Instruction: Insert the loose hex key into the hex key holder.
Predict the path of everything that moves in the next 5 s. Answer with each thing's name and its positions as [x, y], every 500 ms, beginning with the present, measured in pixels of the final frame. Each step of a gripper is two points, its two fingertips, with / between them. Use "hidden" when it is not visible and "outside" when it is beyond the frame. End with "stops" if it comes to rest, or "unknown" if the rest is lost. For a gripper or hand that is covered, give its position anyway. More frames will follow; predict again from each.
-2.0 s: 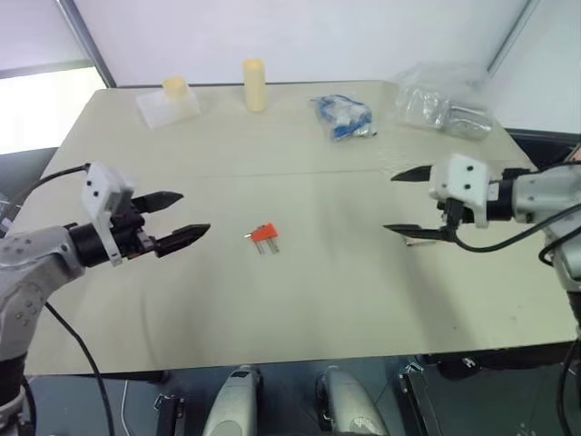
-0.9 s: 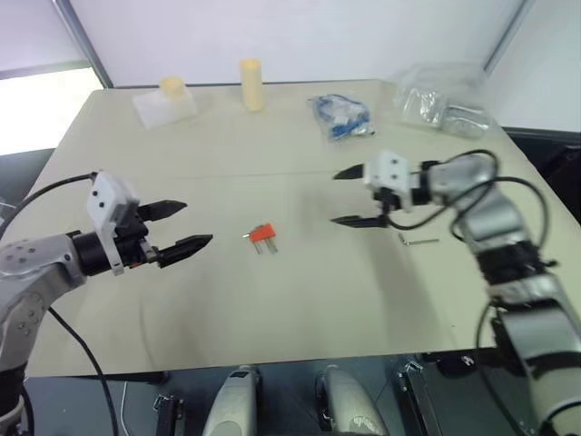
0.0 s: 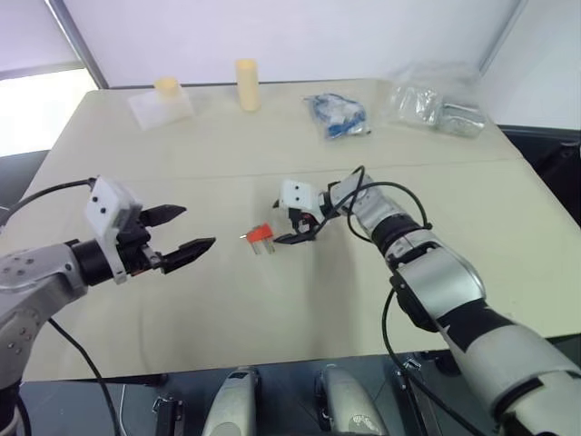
red hex key holder with keys: [260, 237] [254, 238] [252, 239] [253, 234] [257, 221] [260, 205] [254, 193] [249, 182] [249, 178] stops
left gripper: [187, 209]/[216, 239] [186, 210]/[216, 240] [186, 211]/[215, 241] [186, 213]/[214, 242] [195, 202]/[221, 230] [216, 179]/[237, 205] [231, 167]/[251, 192] [245, 157]/[263, 181] [247, 156]/[265, 181] [251, 162]/[261, 169] [251, 162]/[259, 169]
right gripper: [272, 207]/[272, 241] [265, 210]/[264, 244] [260, 217]/[259, 245] [262, 219]/[260, 237] [266, 207]/[267, 224] [268, 190]/[272, 208] [263, 178]/[266, 197] [261, 166]/[262, 186] [261, 163]/[263, 183] [263, 156]/[265, 178] [270, 151]/[269, 181]

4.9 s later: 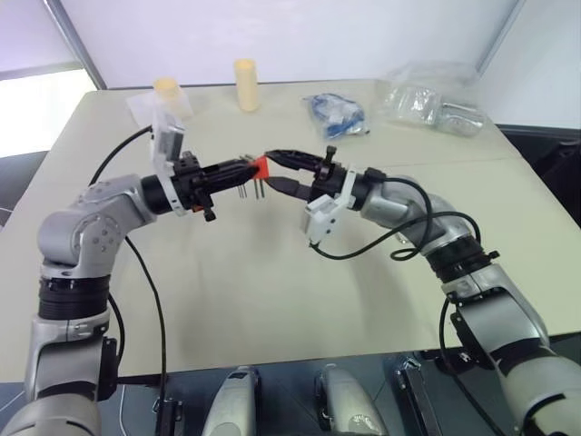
red hex key holder with keys: [251, 174] [248, 175] [251, 187] [253, 193] [253, 193] [252, 193] [251, 193] [250, 187] [250, 183] stops
silver L-shaped hex key: [413, 239] [415, 240] [414, 240] [414, 240] [414, 240] [412, 238] [323, 157] [282, 120] [261, 131] [256, 137] [257, 136]
left gripper: [251, 162]/[260, 169] [248, 163]/[256, 170] [251, 176]/[259, 183] [253, 182]/[261, 189] [253, 183]/[261, 190] [252, 182]/[260, 189] [252, 182]/[260, 190] [252, 178]/[259, 184] [251, 172]/[259, 179] stops
right gripper: [264, 154]/[263, 180] [291, 140]/[290, 187] [359, 178]/[365, 218] [394, 210]/[404, 247] [400, 220]/[408, 258] [399, 233]/[401, 245] [315, 152]/[313, 156] [279, 107]/[275, 110] [259, 115]/[254, 119] [252, 123]/[249, 126] [254, 121]/[251, 124]

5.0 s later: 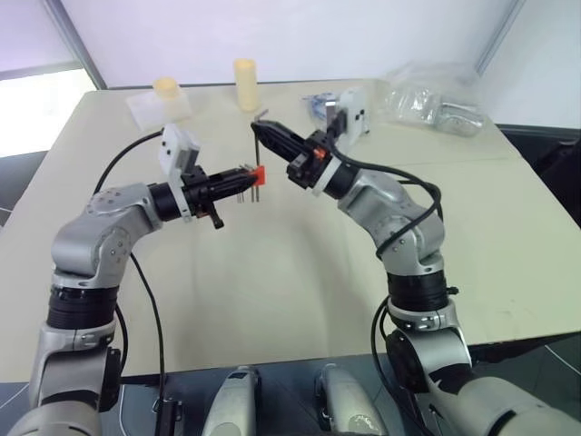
red hex key holder with keys: [250, 181] [251, 177] [251, 176] [251, 176] [251, 175] [251, 172] [256, 173] [277, 189] [305, 223] [303, 246] [308, 249]
silver L-shaped hex key: [257, 136] [259, 134] [259, 133] [260, 133] [261, 133] [262, 134] [267, 169] [288, 187] [314, 224] [311, 247] [317, 249]
left gripper: [251, 170]/[259, 177] [251, 165]/[260, 172] [251, 164]/[260, 172] [251, 164]/[259, 171] [251, 164]/[259, 171] [251, 161]/[259, 168] [254, 162]/[262, 169] [277, 179]/[284, 186] [305, 212]/[312, 218] [303, 238]/[310, 243] [290, 231]/[309, 233]
right gripper: [254, 121]/[251, 124] [255, 119]/[252, 122] [256, 117]/[253, 121] [257, 118]/[254, 122] [258, 119]/[255, 123] [259, 120]/[255, 125] [272, 135]/[243, 158] [316, 149]/[290, 179] [357, 114]/[329, 170] [339, 154]/[320, 204] [333, 160]/[316, 210]

